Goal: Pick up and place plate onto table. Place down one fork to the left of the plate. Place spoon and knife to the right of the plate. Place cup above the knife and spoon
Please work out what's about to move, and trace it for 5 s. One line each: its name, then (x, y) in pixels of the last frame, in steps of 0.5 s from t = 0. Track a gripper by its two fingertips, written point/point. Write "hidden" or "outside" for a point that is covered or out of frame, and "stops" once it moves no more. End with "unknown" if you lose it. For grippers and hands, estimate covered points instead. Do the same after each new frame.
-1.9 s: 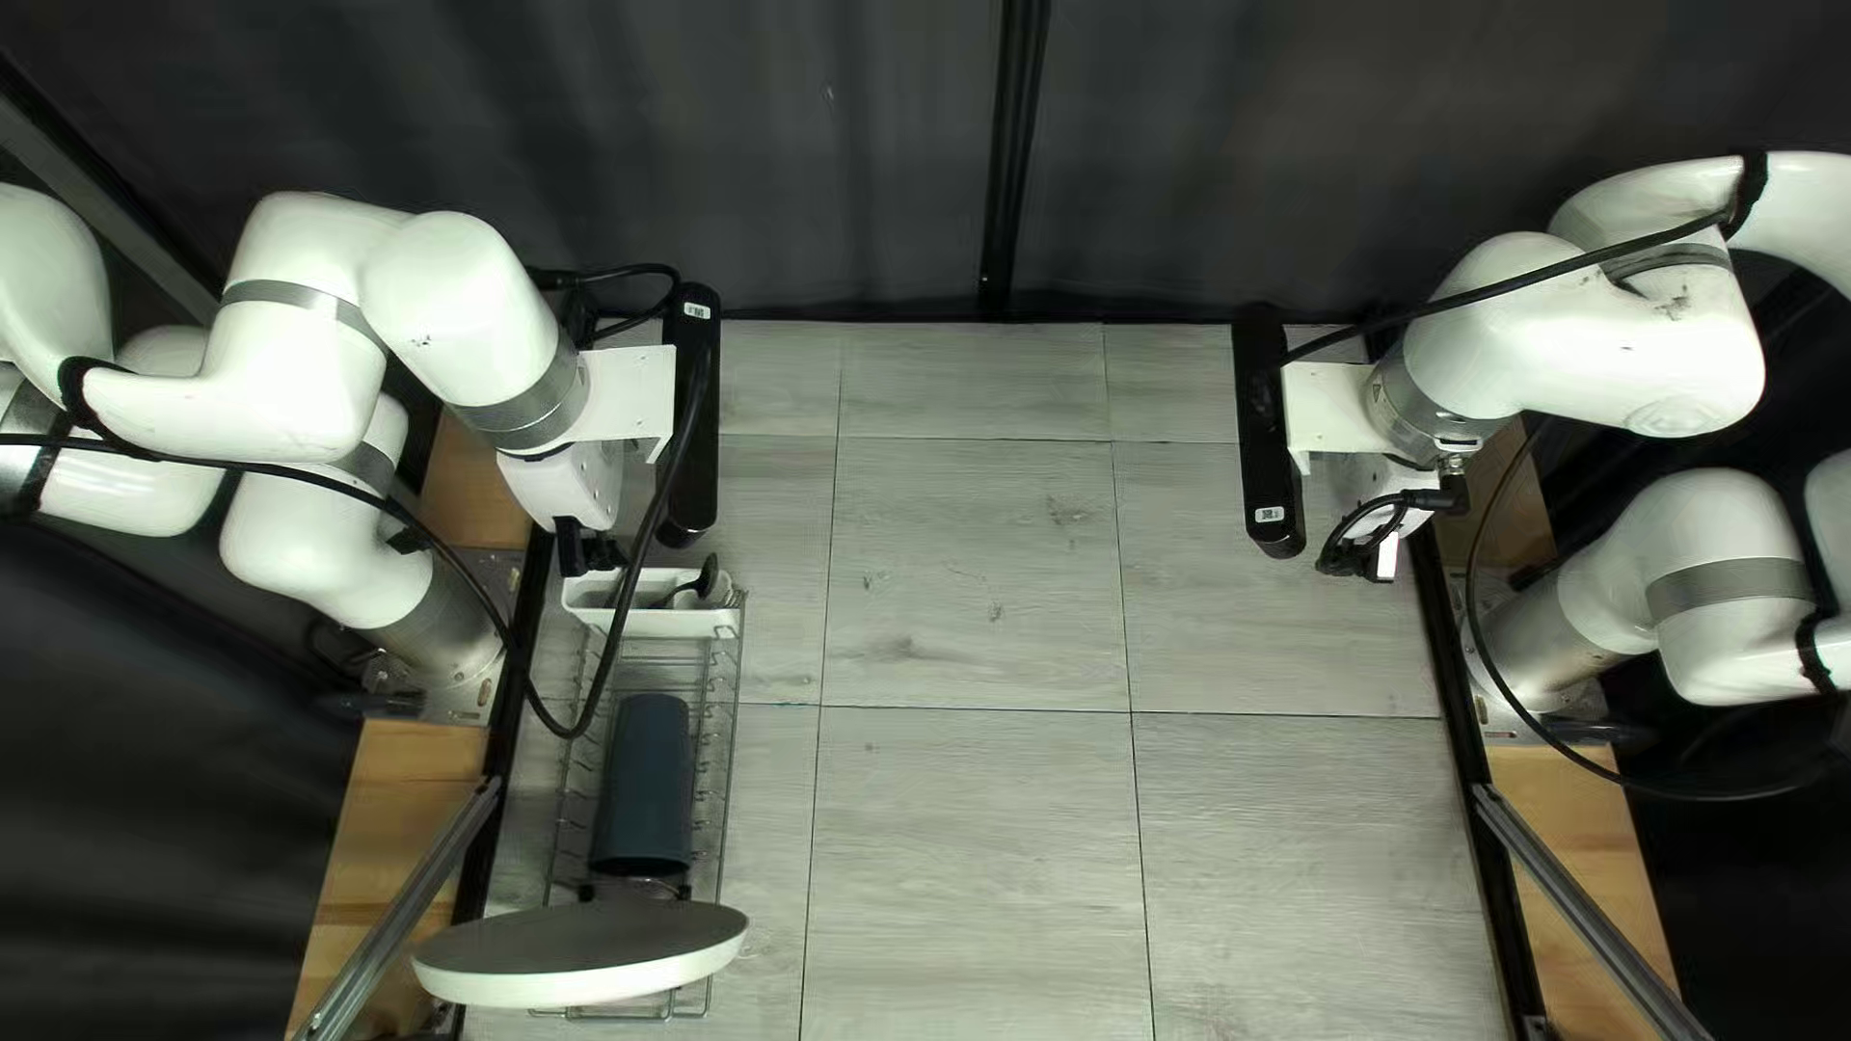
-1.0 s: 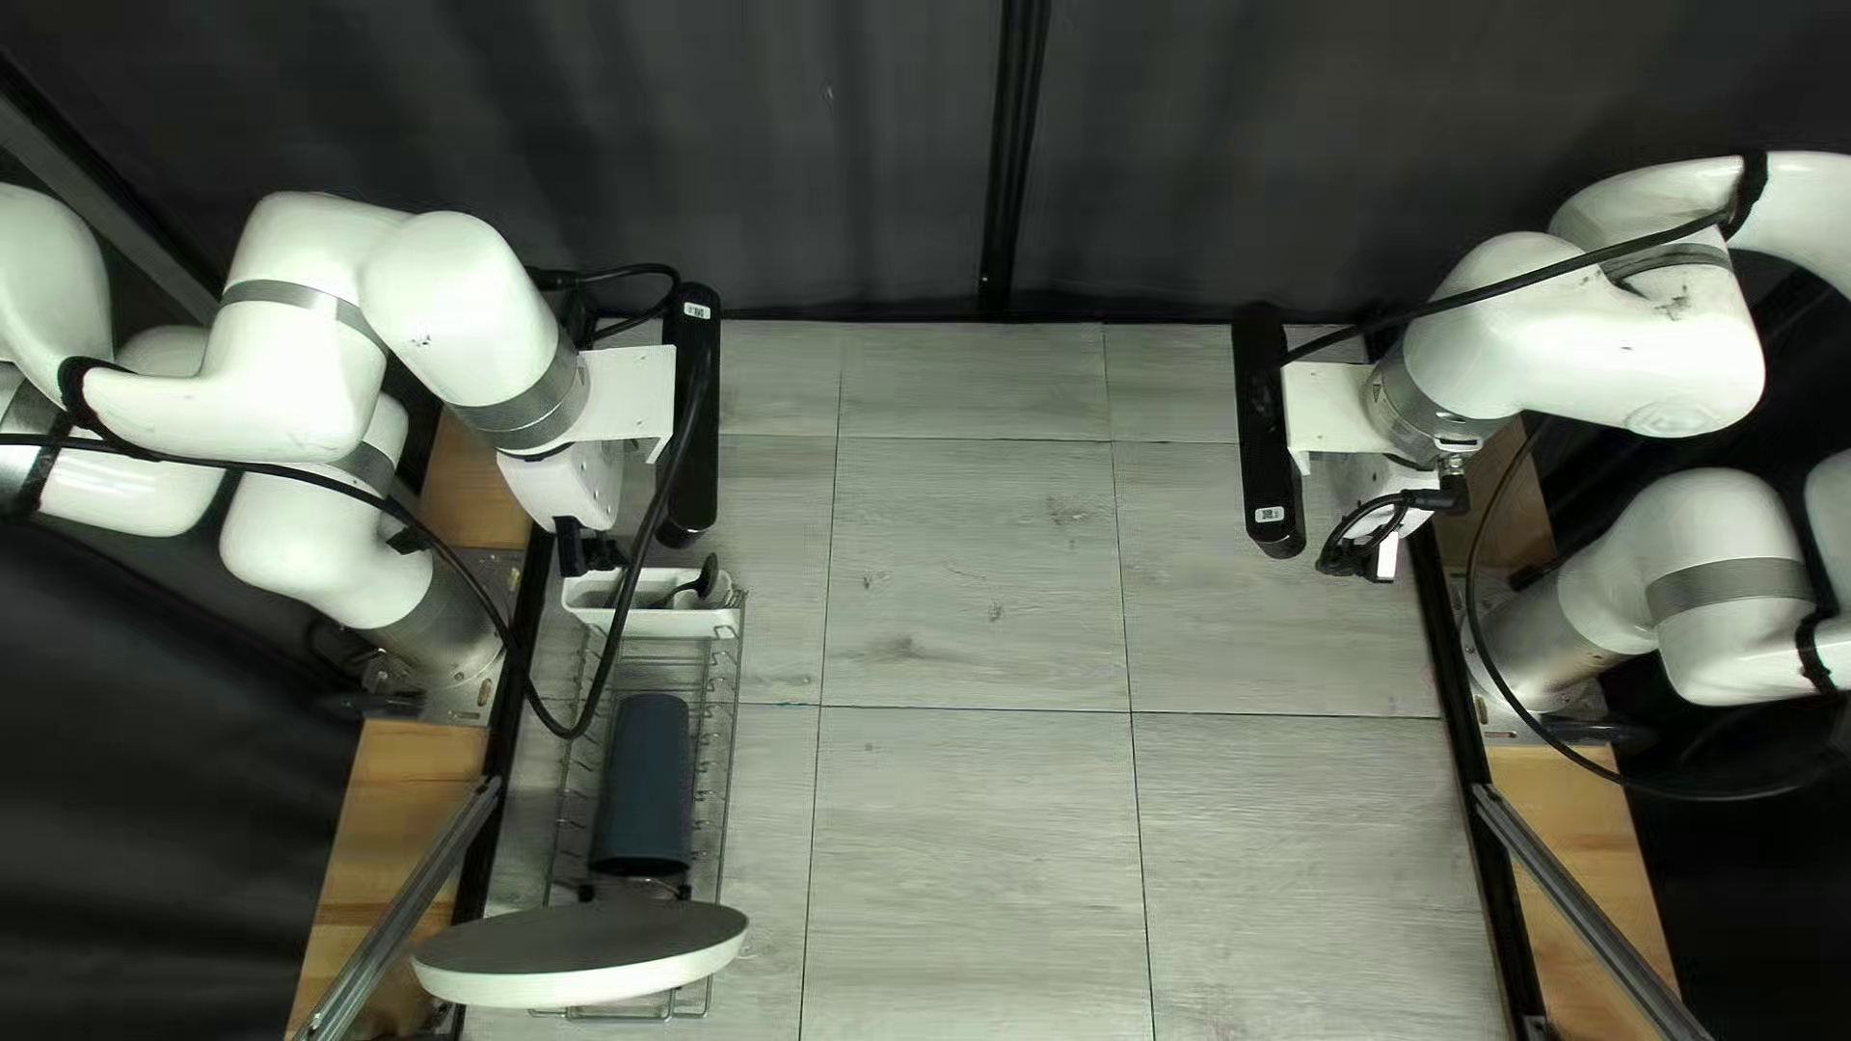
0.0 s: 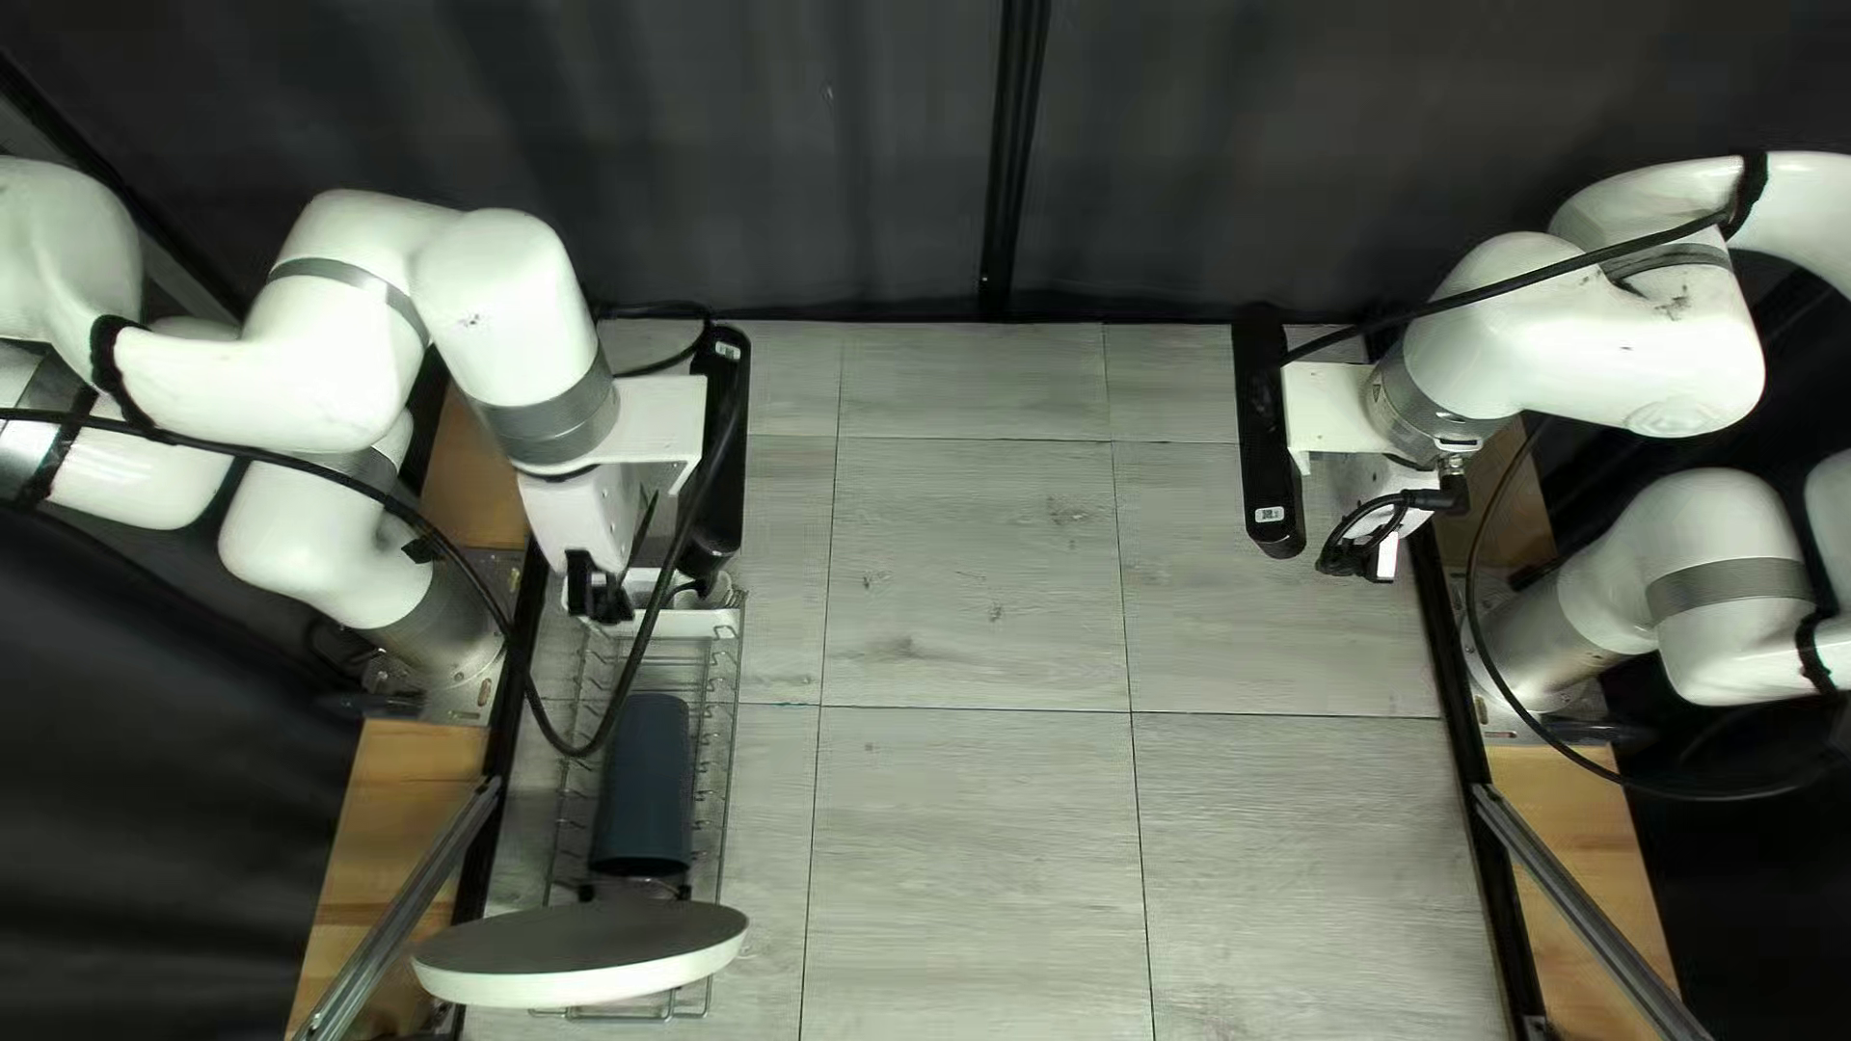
beige plate: (581, 951) (581, 951) (581, 951) (581, 951) (581, 951) (581, 951) (581, 951) (581, 950) (575, 914) (569, 878) (628, 828)
robot's left gripper: (624, 510)/(611, 612) (605, 601)/(593, 706) (606, 624)/(601, 726) (598, 716)/(592, 822) (598, 797)/(587, 912) (587, 840)/(573, 956) (566, 892)/(555, 1004) (567, 940)/outside (559, 992)/(557, 1002) (496, 973)/(493, 985) (592, 920)/(589, 934)

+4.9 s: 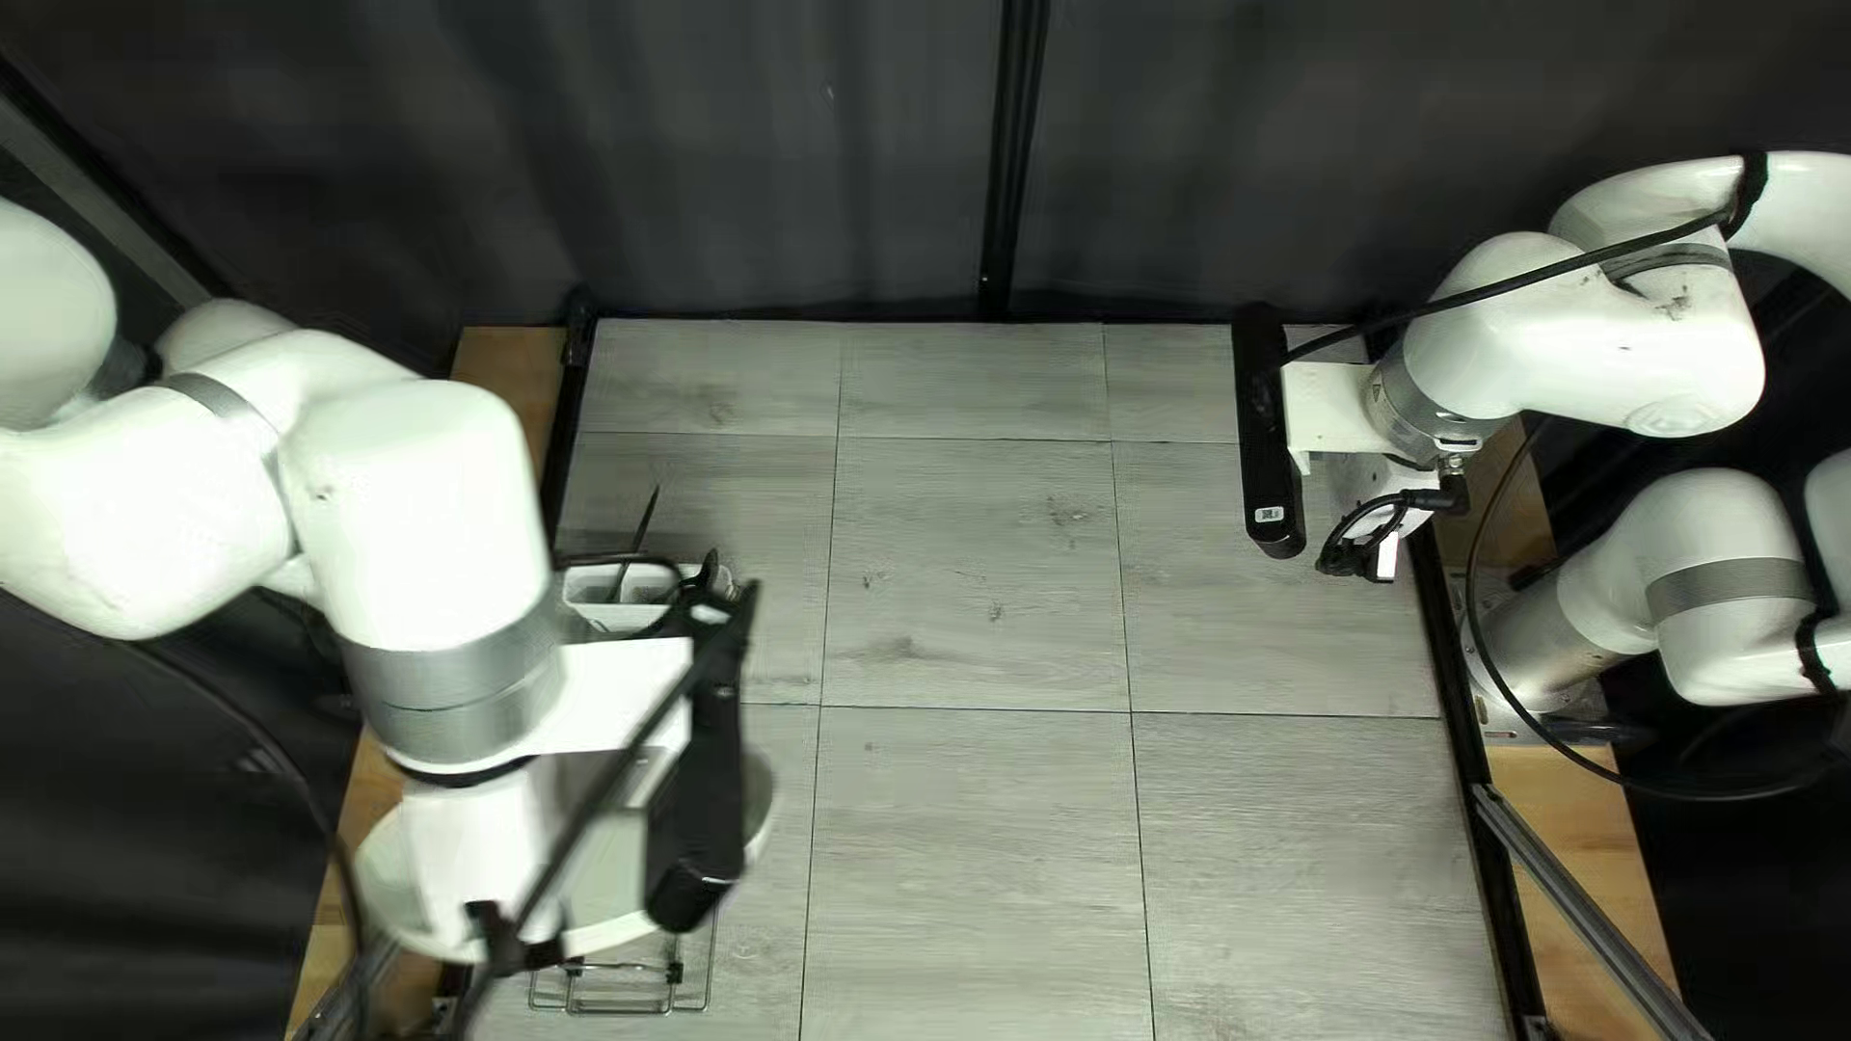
beige plate: (564, 850) (831, 758) (934, 707) (991, 680) (1001, 680) (1010, 693) (1050, 711) (1078, 720) stops
robot's left gripper: (530, 939)/(528, 954) (827, 847)/(826, 860) (981, 791)/(981, 802) (1002, 777)/(1002, 788) (999, 782)/(999, 792) (1002, 784)/(1002, 795) (1044, 808)/(1043, 819) (1070, 779)/(1054, 881) (1001, 776)/(986, 888) (886, 743)/(872, 863) (795, 692)/(787, 811)

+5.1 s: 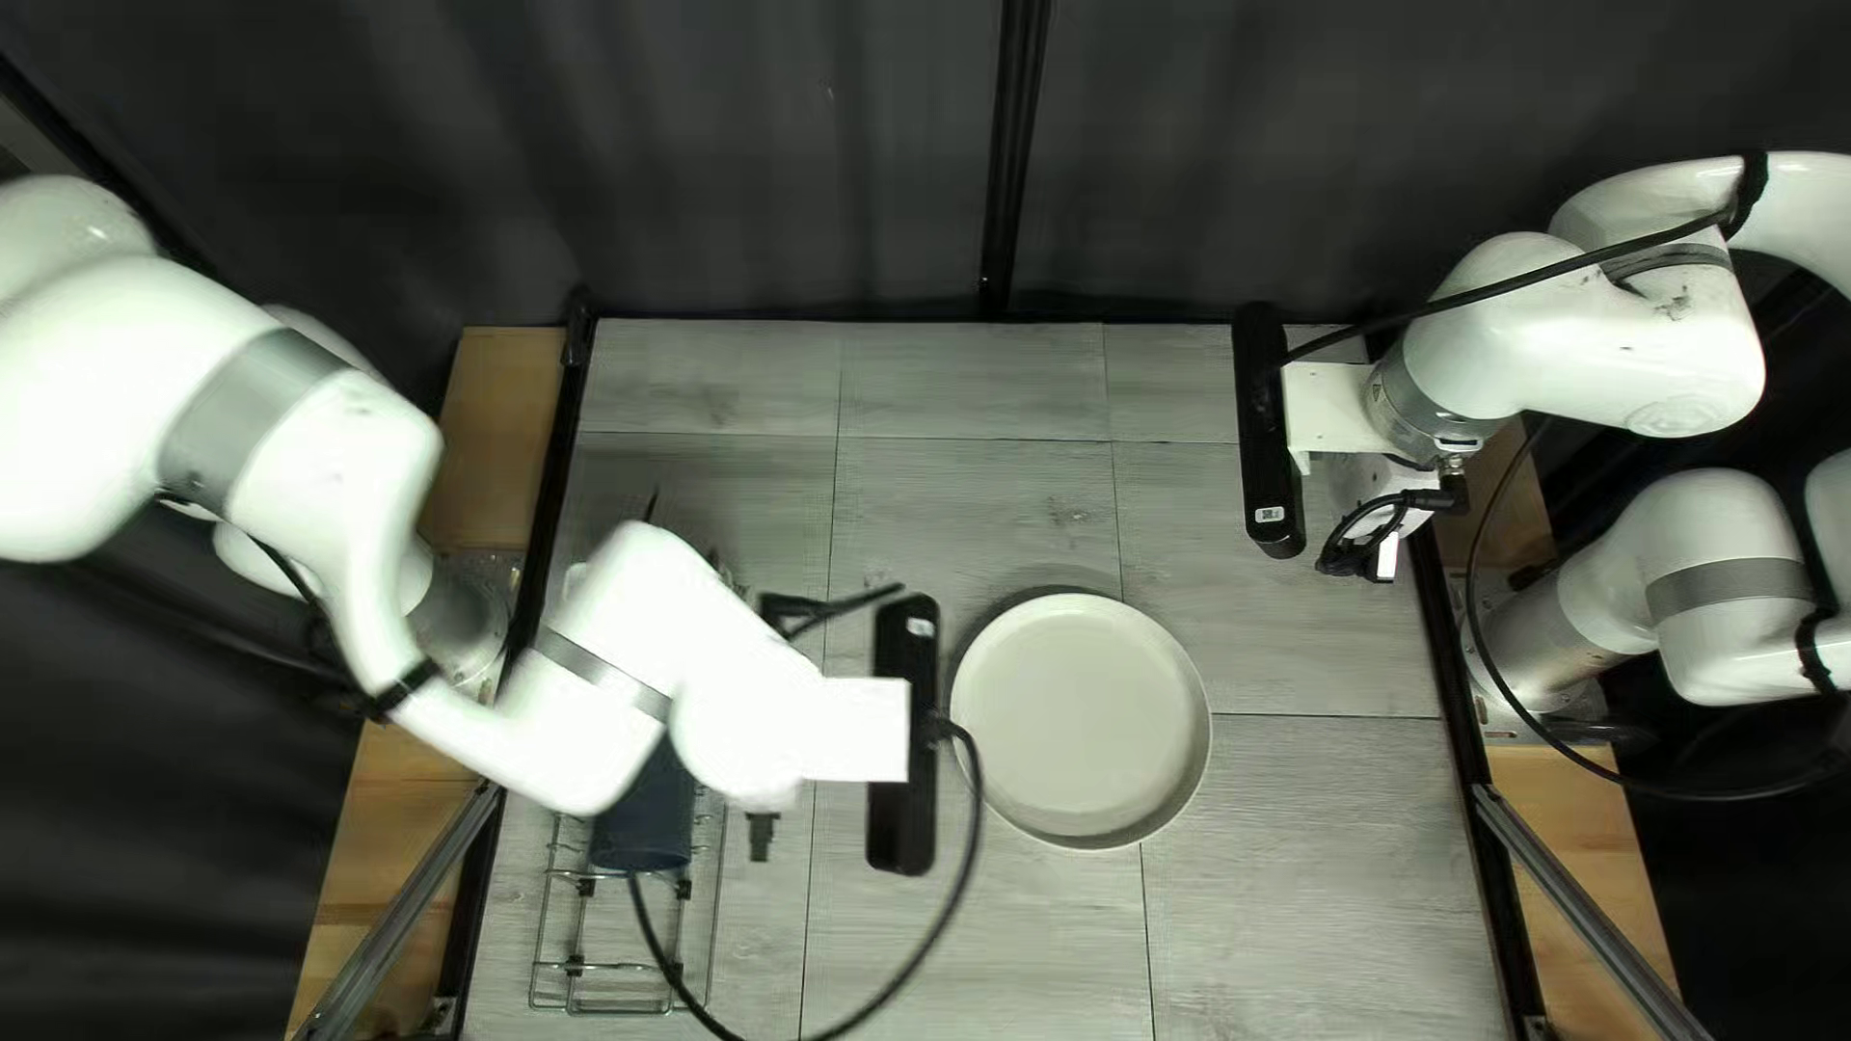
black knife: (628, 564) hidden hidden (628, 564) (629, 555) (632, 540) (633, 529) hidden hidden (839, 527) (879, 542)
dark blue cup: (645, 784) (645, 784) (645, 784) (645, 784) (644, 765) (643, 731) stops
robot's left gripper: (774, 681)/(767, 799) (736, 634)/(730, 752) (647, 449)/(625, 553) (658, 439)/(642, 532) (658, 471)/(649, 545) (643, 503)/(641, 521) (618, 501)/(616, 521) (596, 461)/(594, 485) (730, 465)/(728, 490) (796, 488)/(795, 511) (857, 505)/(855, 526)

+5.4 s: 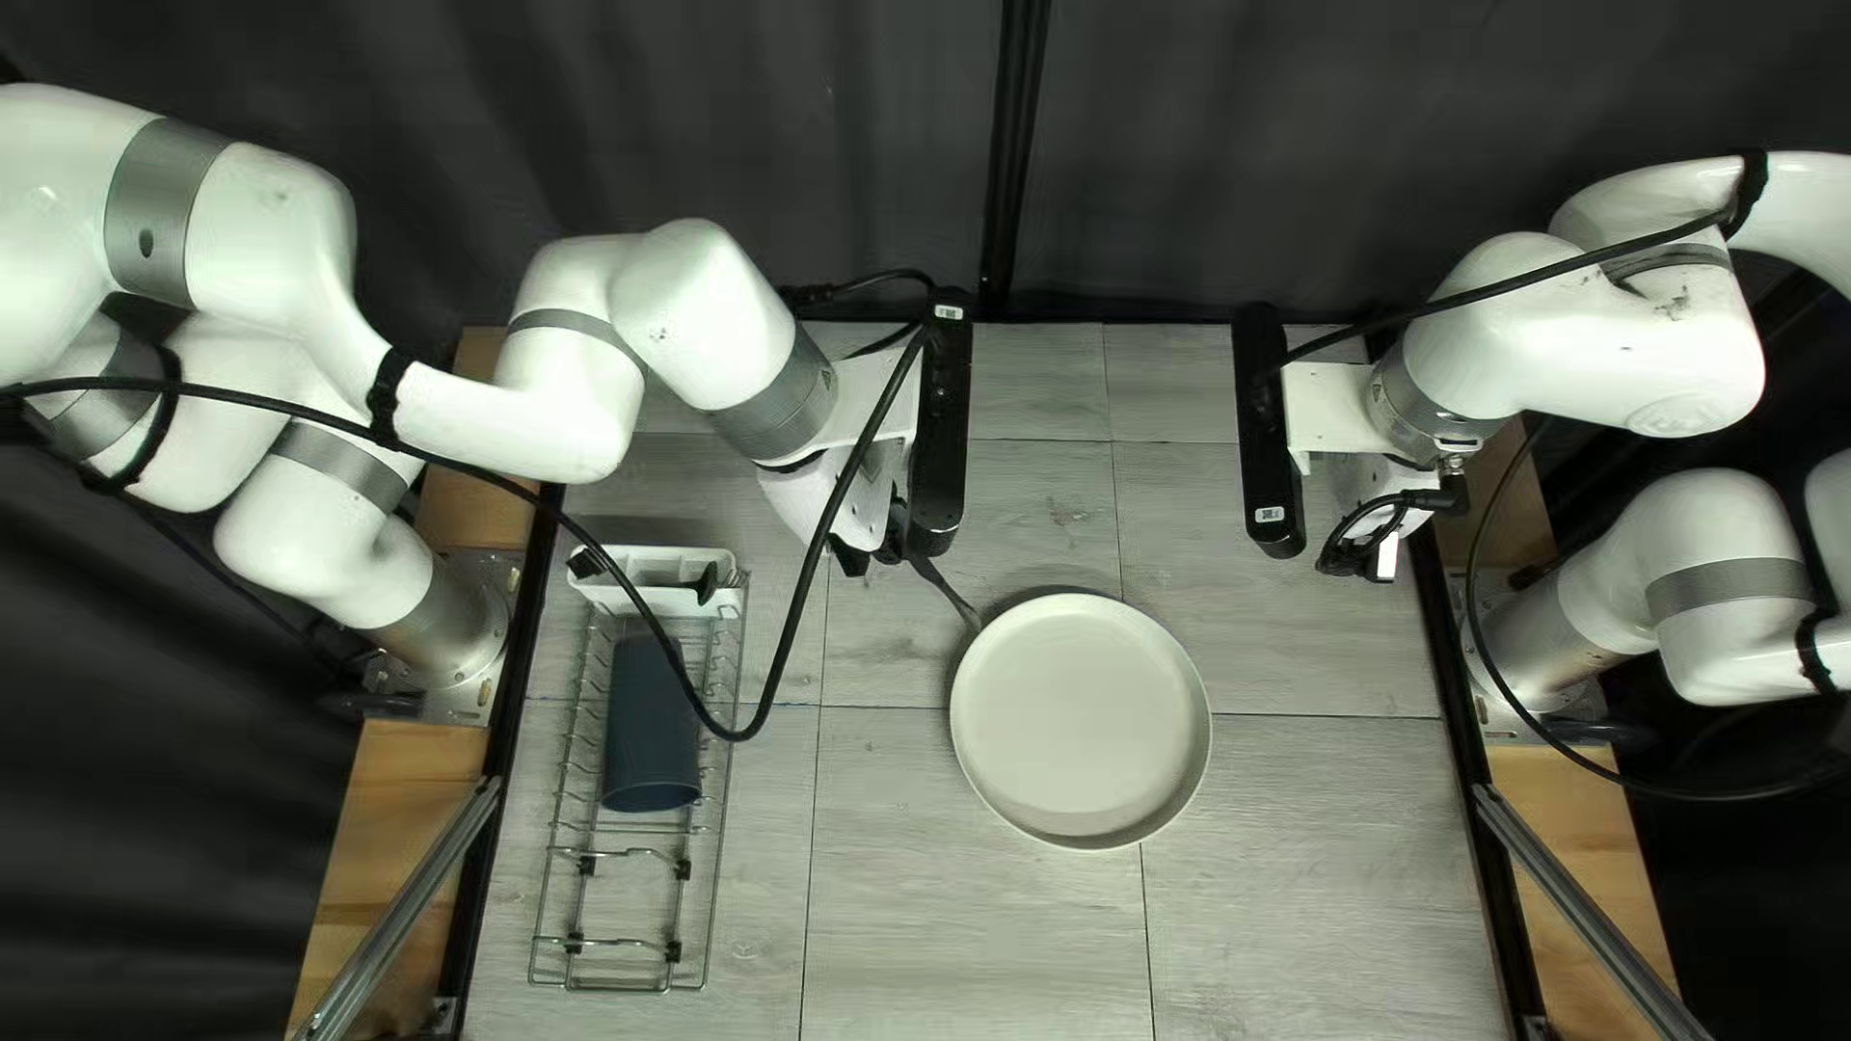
black knife: (917, 558) (917, 558) (917, 558) (917, 558) (917, 558) (917, 558) (917, 558) (917, 558) (917, 558) (919, 558) (950, 575)
robot's left gripper: (894, 531)/(892, 551) (894, 531)/(892, 551) (894, 531)/(892, 551) (894, 531)/(892, 551) (894, 531)/(892, 551) (894, 531)/(892, 551) (894, 531)/(892, 551) (894, 531)/(892, 551) (894, 531)/(892, 551) (894, 531)/(892, 551) (893, 485)/(882, 589)
robot's right gripper: (1335, 557)/(1323, 453) (1335, 557)/(1323, 453) (1337, 592)/(1349, 488) (1295, 635)/(1307, 532) (1224, 634)/(1235, 532) (1096, 638)/(1109, 538) (1052, 657)/(1063, 558) (997, 647)/(1009, 552) (974, 645)/(987, 550) (955, 599)/(955, 599) (965, 602)/(965, 602)

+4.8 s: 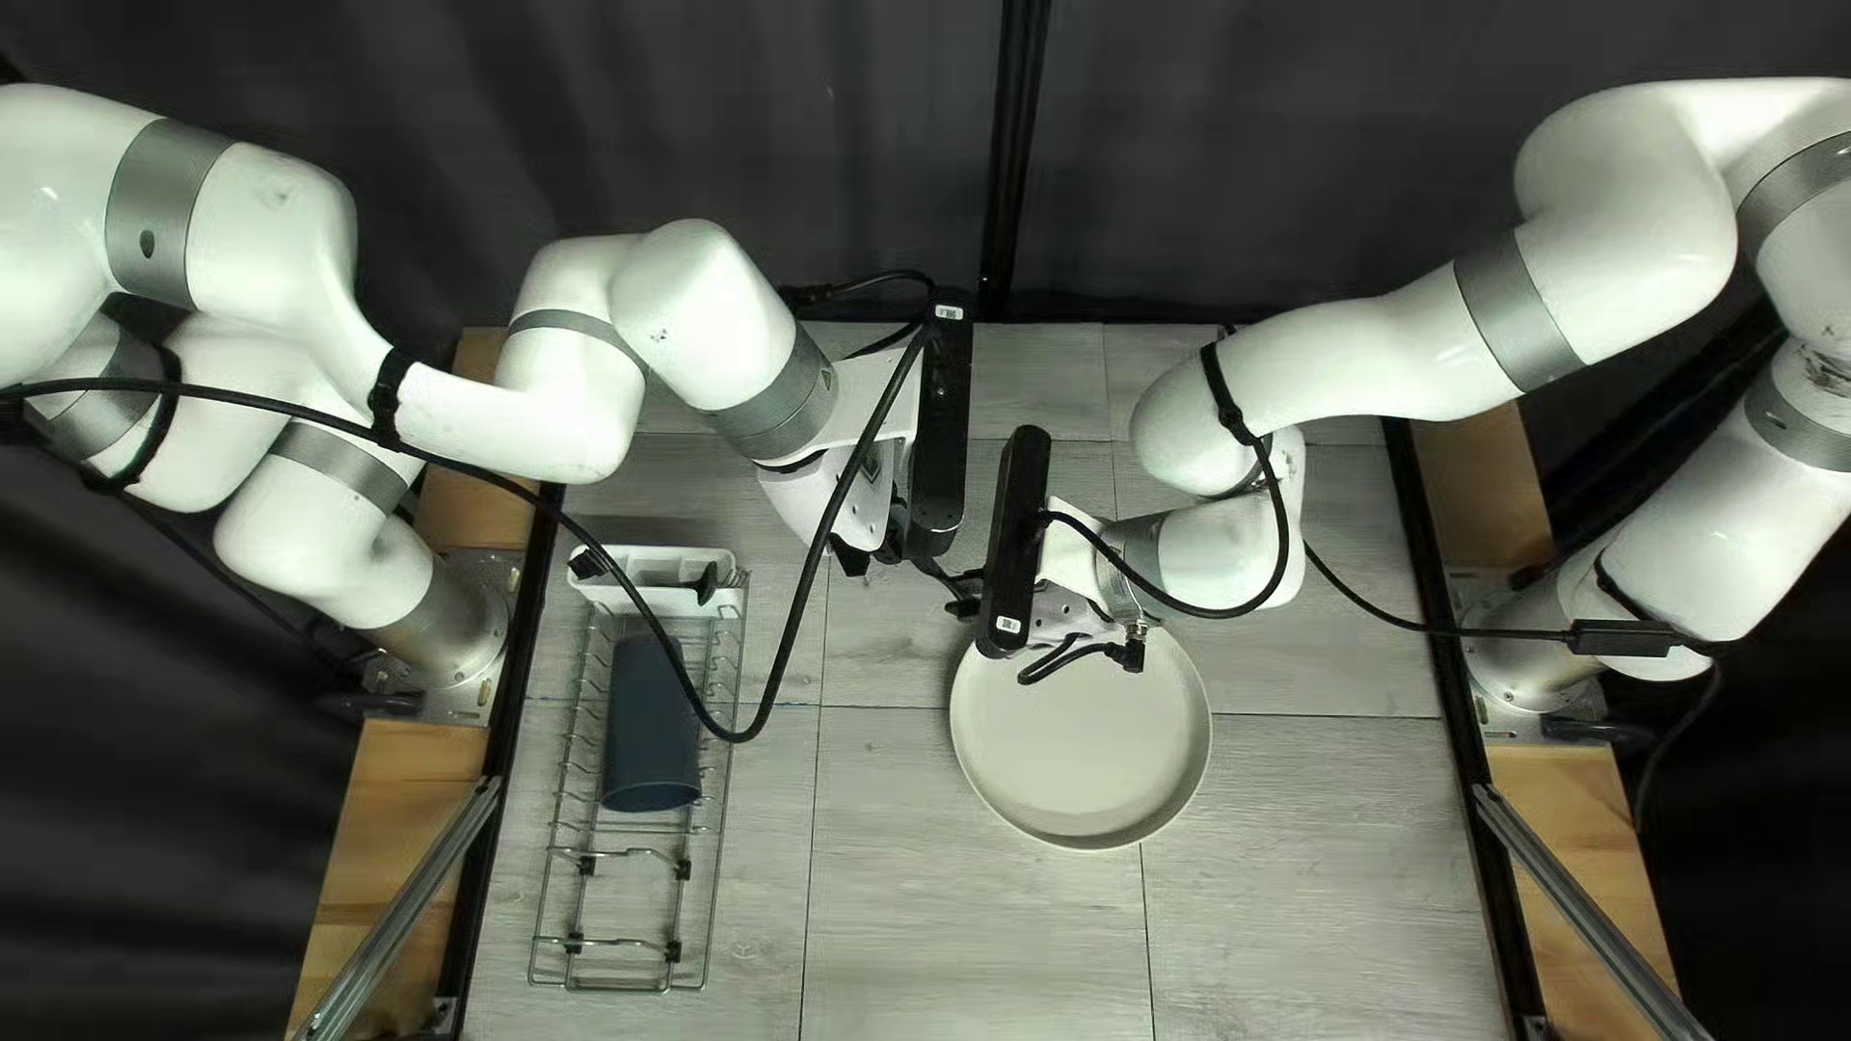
black knife: (923, 558) (991, 599) (1038, 601) (1044, 603) (1035, 590) (1042, 570) (1057, 523) (1071, 477) (1161, 457) (1219, 484) (1261, 564)
robot's right gripper: (955, 599)/(955, 599) (1006, 615)/(1006, 615) (1050, 612)/(1050, 612) (1054, 612)/(1054, 612) (1060, 605)/(1060, 605) (1061, 606)/(1061, 606) (1100, 572)/(1100, 572) (1164, 542)/(1164, 542) (1214, 539)/(1214, 539) (1291, 591)/(1291, 591) (1294, 668)/(1294, 668)

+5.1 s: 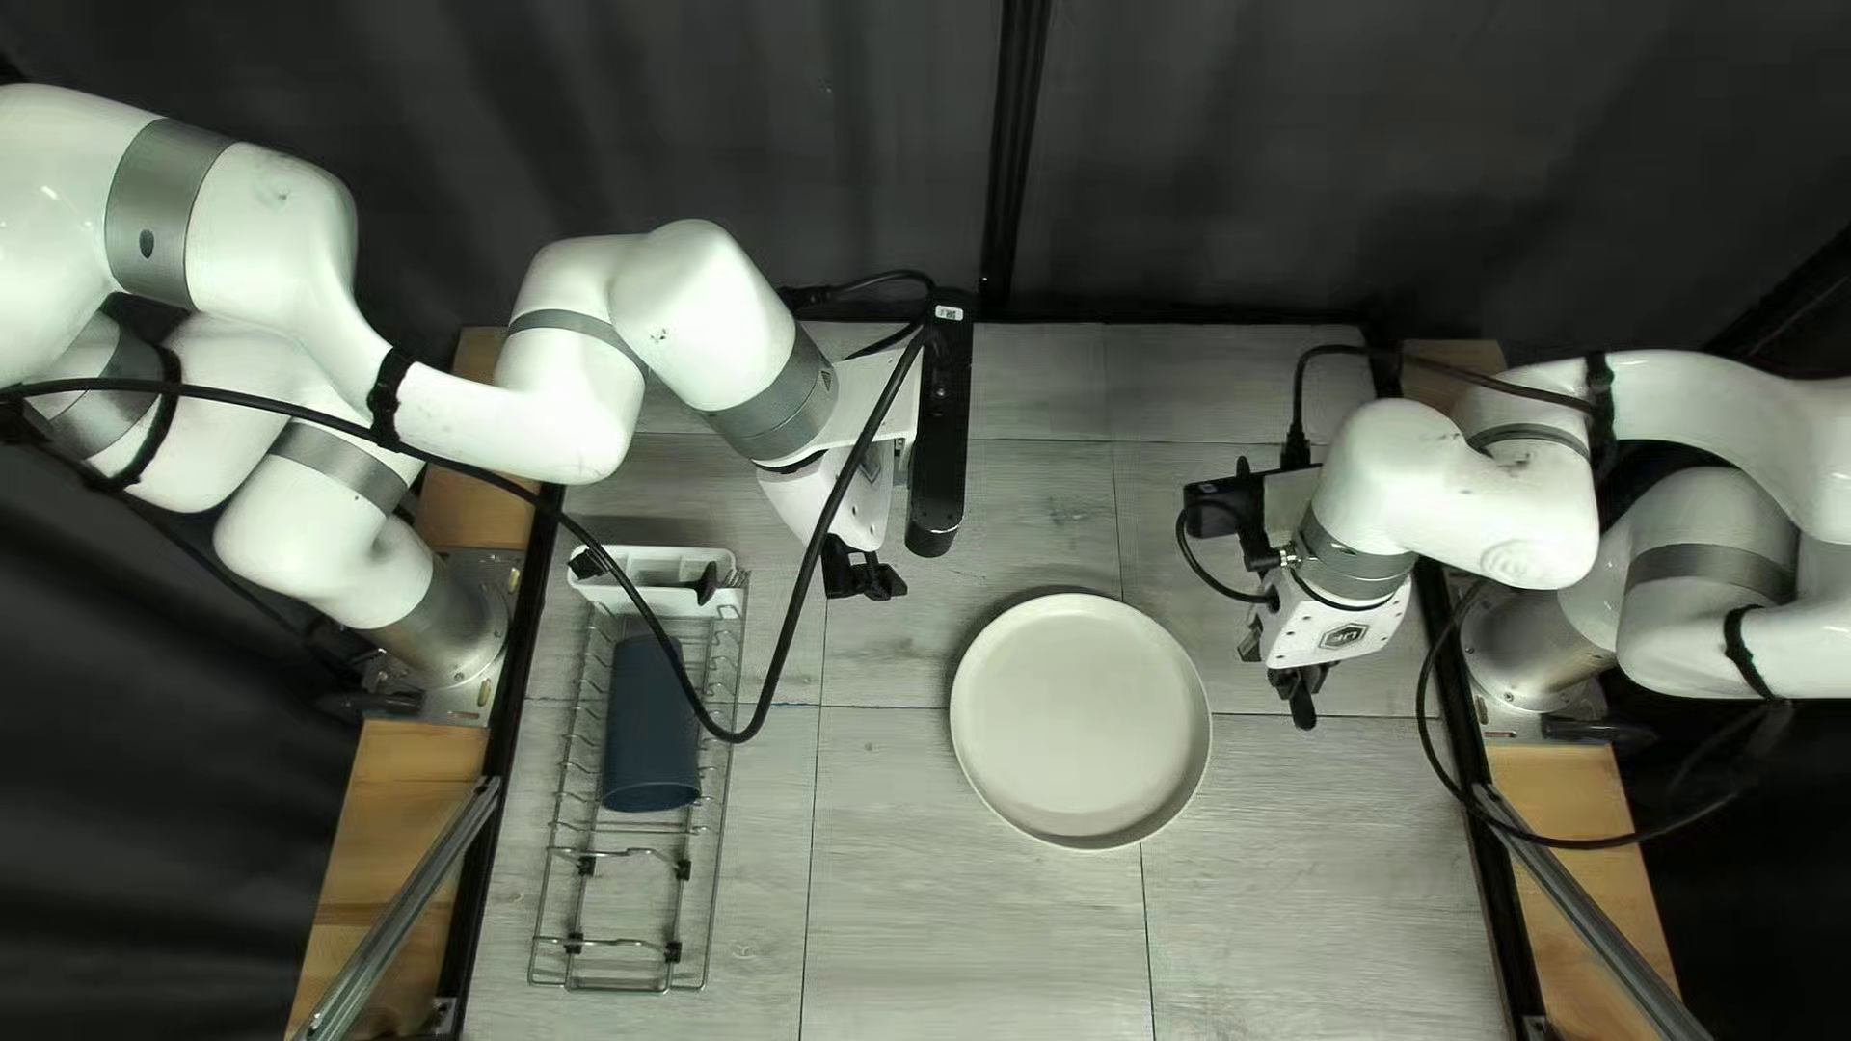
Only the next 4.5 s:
black knife: (1267, 578) (1277, 664) (1276, 685) (1260, 688) (1246, 687) stops
robot's left gripper: (893, 485)/(882, 589) (893, 485)/(882, 589) (893, 485)/(882, 589) (893, 485)/(882, 589) (893, 485)/(882, 589) (893, 485)/(882, 589) (893, 485)/(882, 589) (882, 480)/(873, 585) (780, 462)/(783, 575) (724, 524)/(723, 630)
robot's right gripper: (1294, 672)/(1294, 672) (1294, 737)/(1294, 737) (1291, 756)/(1291, 756) (1276, 755)/(1276, 755) (1226, 743)/(1323, 747) (1247, 730)/(1351, 708) (1259, 731)/(1361, 697) (1296, 675)/(1385, 615) stops

